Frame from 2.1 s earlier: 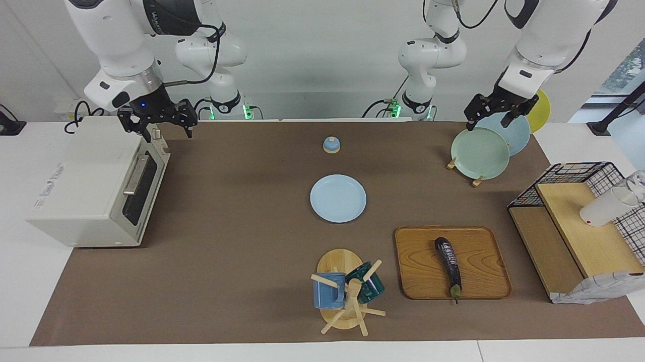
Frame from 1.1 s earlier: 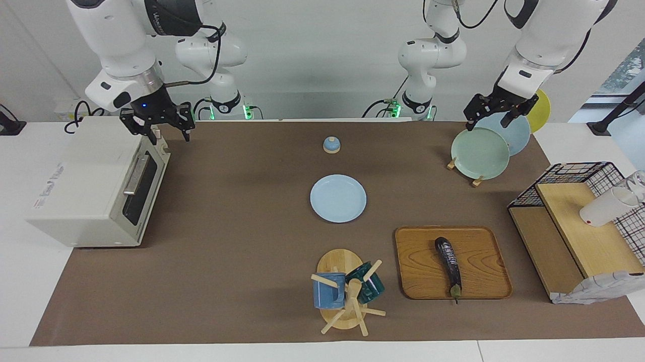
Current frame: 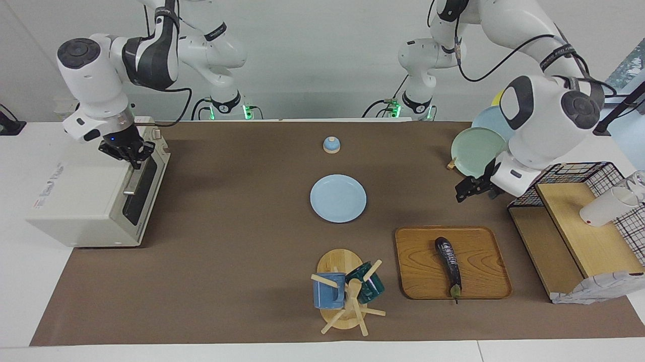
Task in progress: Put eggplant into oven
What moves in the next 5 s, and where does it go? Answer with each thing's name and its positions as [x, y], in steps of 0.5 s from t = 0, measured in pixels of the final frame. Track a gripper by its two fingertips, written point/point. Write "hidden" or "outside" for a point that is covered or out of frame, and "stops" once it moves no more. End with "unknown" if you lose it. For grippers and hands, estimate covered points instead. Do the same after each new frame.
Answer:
dark purple eggplant: [450, 266] [450, 266] [450, 266] [450, 266] [442, 252] [417, 211] [380, 198] [344, 197] stops
oven door with glass window: [142, 191] [142, 191] [145, 194] [148, 195] [160, 199] [170, 201] [173, 202] stops
robot's left gripper: [462, 199]/[491, 195] [439, 246]/[467, 244] [436, 251]/[463, 249] [440, 251]/[456, 250] [440, 241]/[454, 240] [393, 189]/[407, 187] [341, 185]/[354, 184] [334, 186]/[346, 184] [334, 188]/[353, 185] [367, 186]/[395, 182] [437, 180]/[467, 178]
robot's right gripper: [135, 165]/[136, 165] [135, 171]/[135, 171] [148, 174]/[148, 174] [174, 185]/[174, 185] [192, 197]/[192, 197] [199, 204]/[199, 204] [203, 209]/[203, 209] [232, 209]/[233, 209] [249, 197]/[262, 198] [274, 189]/[287, 189] [353, 176]/[364, 176]

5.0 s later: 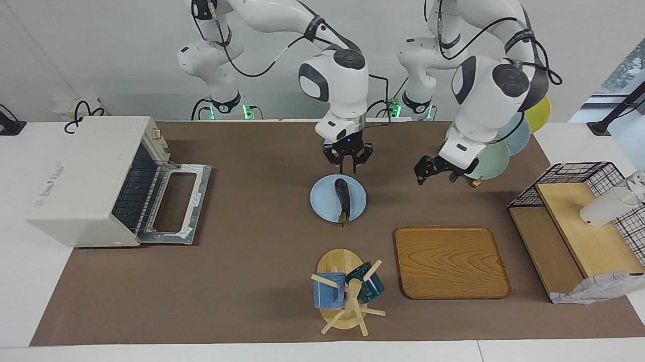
dark purple eggplant: [344, 200] [344, 200] [342, 199] [332, 197] [314, 199] [240, 196] [183, 192] [147, 191] stops
light blue plate: [338, 198] [338, 198] [336, 196] [328, 194] [310, 196] [237, 192] [180, 188] [146, 188] stops
robot's left gripper: [436, 181]/[465, 178] [458, 152]/[490, 150] [470, 131]/[503, 128] [471, 142]/[503, 139] [474, 137]/[507, 134] stops
robot's right gripper: [352, 175]/[363, 175] [362, 194]/[372, 193] [356, 194]/[364, 193] [357, 192]/[358, 192] [336, 191]/[337, 191] [264, 190]/[265, 190] [211, 185]/[211, 185] [169, 183]/[170, 183] [167, 183]/[168, 183] [161, 183]/[175, 182] [203, 187]/[203, 187]

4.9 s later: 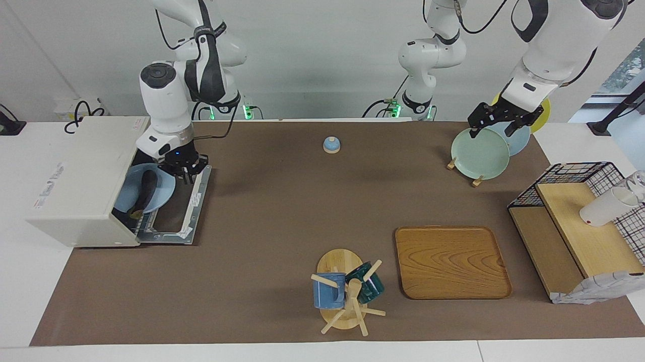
dark purple eggplant: [145, 192] [145, 192] [145, 192] [145, 192] [130, 189] hidden hidden hidden hidden hidden hidden
light blue plate: [144, 188] [144, 188] [144, 188] [144, 188] [131, 186] [123, 188] stops
oven door with glass window: [175, 203] [175, 203] [175, 203] [173, 203] [158, 199] [146, 193] stops
robot's right gripper: [196, 183]/[197, 183] [214, 206]/[215, 206] [207, 206]/[207, 206] [203, 205]/[203, 205] [177, 192]/[177, 192] [137, 179]/[137, 179] [148, 153]/[151, 153] [149, 143]/[176, 140] [144, 143]/[182, 139] [137, 147]/[175, 143] [138, 146]/[176, 142]

